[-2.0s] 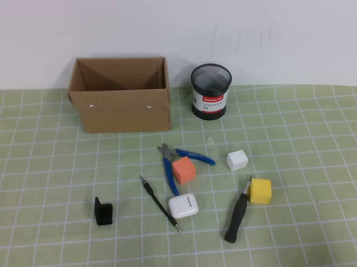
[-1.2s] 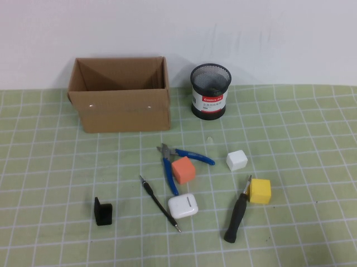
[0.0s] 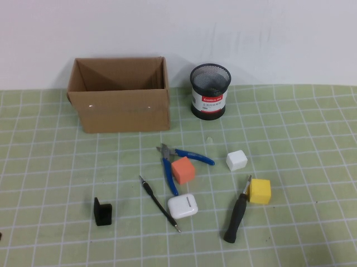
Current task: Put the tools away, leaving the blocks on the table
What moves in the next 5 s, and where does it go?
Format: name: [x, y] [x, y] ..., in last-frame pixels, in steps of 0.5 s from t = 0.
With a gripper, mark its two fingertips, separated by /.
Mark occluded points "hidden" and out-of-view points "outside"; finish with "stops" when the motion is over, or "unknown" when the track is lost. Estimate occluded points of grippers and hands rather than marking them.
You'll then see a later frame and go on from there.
thin black precision screwdriver: [160, 204] [160, 204] [160, 204] [160, 204] [160, 204] [160, 204] [158, 204] [146, 205] [148, 176] [166, 137] [188, 97]
robot's left gripper: outside [18, 228]/[18, 228] [114, 212]/[114, 212] [156, 194]/[157, 194] [141, 192]/[164, 192] [139, 191]/[156, 189] [147, 194]/[157, 194] [148, 192]/[151, 192] [151, 154]/[153, 155] [179, 96]/[182, 98] [206, 38]/[209, 39]

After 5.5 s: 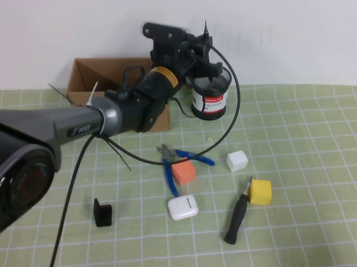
thin black precision screwdriver: [209, 57] [213, 81] stops
robot's left gripper: [209, 43]/[211, 44] [200, 49]/[216, 53] [172, 47]/[174, 48] [83, 90]/[83, 90] outside [3, 203]/[4, 203] outside outside stops

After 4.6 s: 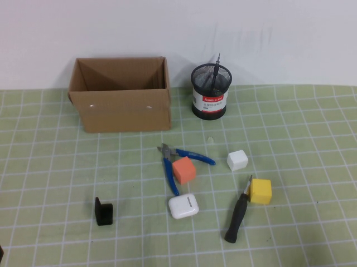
robot's right gripper: outside outside outside [250, 204]/[255, 204] [226, 207]/[243, 208] [220, 203]/[238, 204] [233, 206]/[235, 206] [226, 132]/[226, 132] [232, 127]/[232, 127] [237, 200]/[256, 202] [231, 218]/[250, 220]

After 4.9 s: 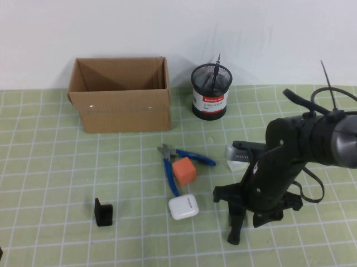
thick black-handled screwdriver: [240, 212] [240, 213] [238, 207] [229, 98] [219, 45] [214, 66] [216, 79] [219, 81] stops
robot's right gripper: [233, 219]/[252, 222] [228, 213]/[246, 214] [236, 213]/[244, 213] [220, 99]/[228, 98] [213, 43]/[221, 41] [208, 61]/[219, 58] [198, 43]/[212, 39] [161, 155]/[173, 149] [149, 170]/[159, 164] [158, 167]/[169, 161] [161, 170]/[171, 164]

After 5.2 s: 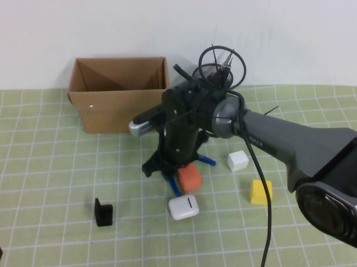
blue-handled cutting pliers: [181, 164] [183, 165] [183, 165] [182, 159] [177, 146] [153, 107] [117, 53] [114, 59] [110, 65] hidden hidden
orange cube: [189, 177] [194, 184] [194, 184] [198, 180] [201, 178] stops
robot's right gripper: [166, 175]/[176, 170] [169, 178]/[179, 173] [167, 176]/[177, 171] [171, 173]/[174, 172] [169, 160]/[172, 158] [115, 74]/[118, 71] [112, 50]/[115, 49] [103, 56]/[106, 56] [105, 64]/[108, 63] [102, 67]/[113, 62] [134, 33]/[134, 33]

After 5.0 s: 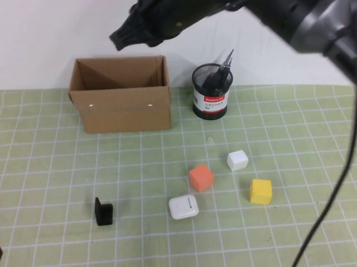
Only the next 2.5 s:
robot's right gripper: [134, 33]/[134, 33] [185, 12]/[185, 12] [233, 34]/[233, 34] outside outside outside

